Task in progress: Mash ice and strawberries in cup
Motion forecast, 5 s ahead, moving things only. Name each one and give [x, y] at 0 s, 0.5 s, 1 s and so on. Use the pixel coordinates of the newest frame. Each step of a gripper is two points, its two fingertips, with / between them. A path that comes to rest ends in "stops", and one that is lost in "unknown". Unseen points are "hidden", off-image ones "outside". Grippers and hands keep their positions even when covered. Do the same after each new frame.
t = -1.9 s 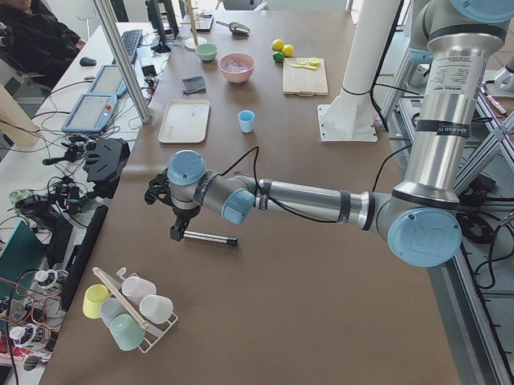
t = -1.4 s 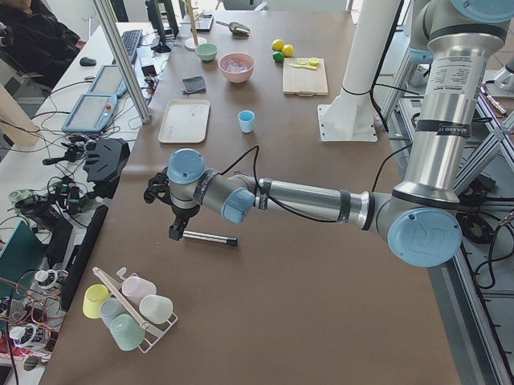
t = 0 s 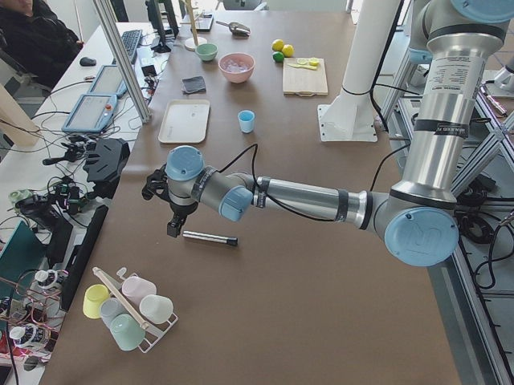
robot's right gripper: [245, 9]/[240, 5] [232, 39]/[228, 32] [231, 65]/[228, 57] [231, 75]/[227, 67] [232, 74]/[229, 67] [234, 73]/[231, 66] stops

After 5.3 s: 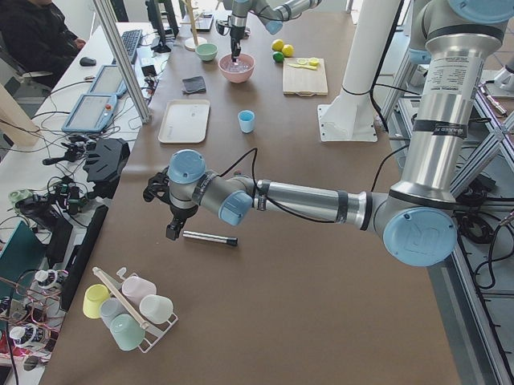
clear ice cube: [235, 63] [238, 78] [241, 93] [243, 107] hidden hidden hidden hidden hidden hidden hidden
robot's right gripper: [234, 65]/[233, 63] [234, 74]/[234, 71] [236, 100]/[236, 97] [240, 109]/[240, 105] [240, 113]/[241, 107] [237, 98]/[237, 88] [244, 75]/[239, 66] [241, 66]/[236, 56] [238, 73]/[230, 64] [241, 74]/[234, 66] [243, 74]/[236, 66]

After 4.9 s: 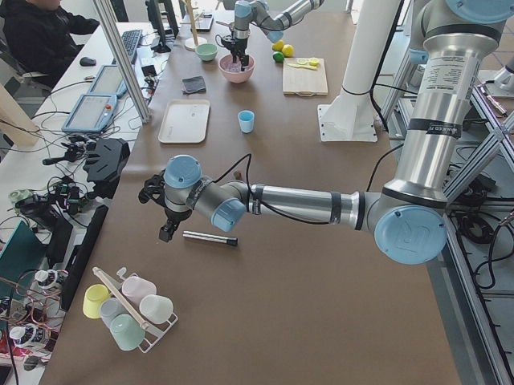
robot's right gripper: [243, 73]/[236, 66] [242, 74]/[236, 67] [242, 74]/[237, 69] [241, 73]/[238, 70] [240, 71]/[237, 67] [240, 66]/[236, 62] [245, 67]/[241, 63] [247, 68]/[243, 64] [247, 67]/[245, 65] [246, 62]/[244, 60] [238, 72]/[237, 69]

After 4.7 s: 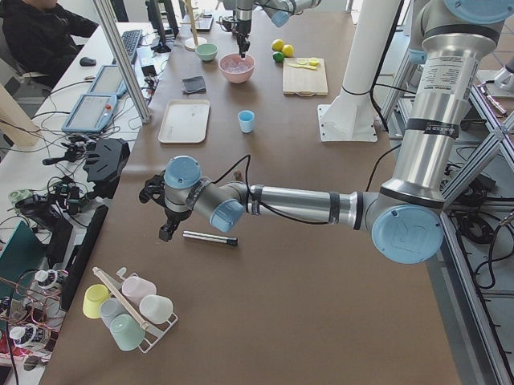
clear ice cube: [243, 59] [237, 85] [238, 96] [240, 106] [241, 113] hidden hidden hidden hidden hidden hidden
robot's left gripper: [169, 237]/[184, 215] [169, 235]/[184, 213] [169, 233]/[184, 212] [168, 232]/[183, 211] [167, 231]/[182, 210] [167, 229]/[182, 208] stops
robot's right gripper: [242, 61]/[241, 59] [235, 84]/[235, 81] [234, 107]/[233, 104] [237, 115]/[236, 111] [241, 113]/[240, 110] [242, 113]/[241, 109] [234, 100]/[233, 90] [233, 74]/[230, 65] [241, 70]/[236, 62] [245, 70]/[239, 63] [244, 75]/[238, 67]

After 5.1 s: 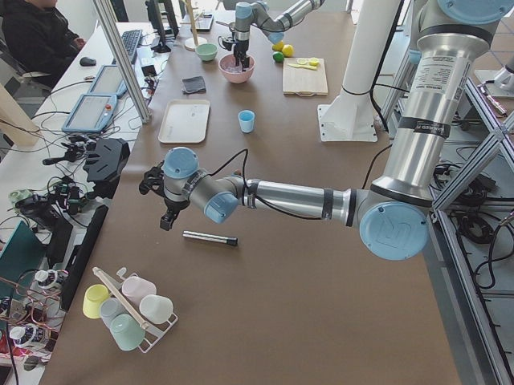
clear ice cube: [233, 71] [233, 71] [234, 71] [233, 72] [233, 73] [233, 73] [233, 73] [232, 70] [230, 65] [234, 78] [239, 94]
robot's right gripper: [244, 75]/[238, 69] [243, 76]/[238, 70] [238, 72]/[237, 70] [235, 71]/[233, 70] [236, 76]/[233, 70] [237, 76]/[233, 70] [236, 76]/[234, 72] [235, 75]/[234, 73] [234, 70]/[232, 68] [233, 70]/[232, 68] [241, 97]/[241, 95]

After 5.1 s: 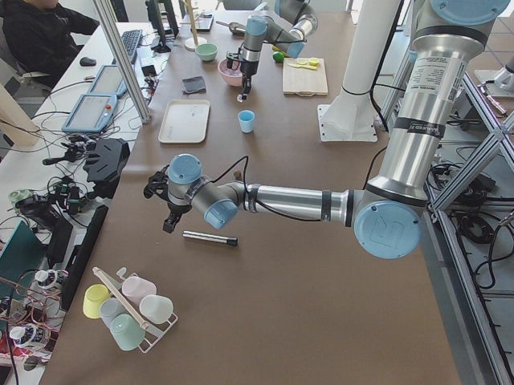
clear ice cube: [240, 98] [245, 105] [248, 109] [247, 109] hidden hidden hidden hidden hidden hidden hidden
robot's left gripper: [172, 228]/[185, 208] [173, 228]/[186, 207] [176, 225]/[188, 205] [177, 222]/[189, 202] [176, 216]/[188, 196] [190, 192]/[202, 175] [219, 176]/[228, 160] [233, 176]/[239, 160] [235, 180]/[241, 165] [236, 180]/[240, 171] [236, 175]/[238, 169]
robot's right gripper: [244, 103]/[244, 101] [251, 112]/[251, 109] [250, 113]/[250, 110] [249, 113]/[249, 110] [246, 114]/[246, 106] [236, 94]/[236, 84] [232, 57]/[230, 48] [230, 45]/[228, 38] stops

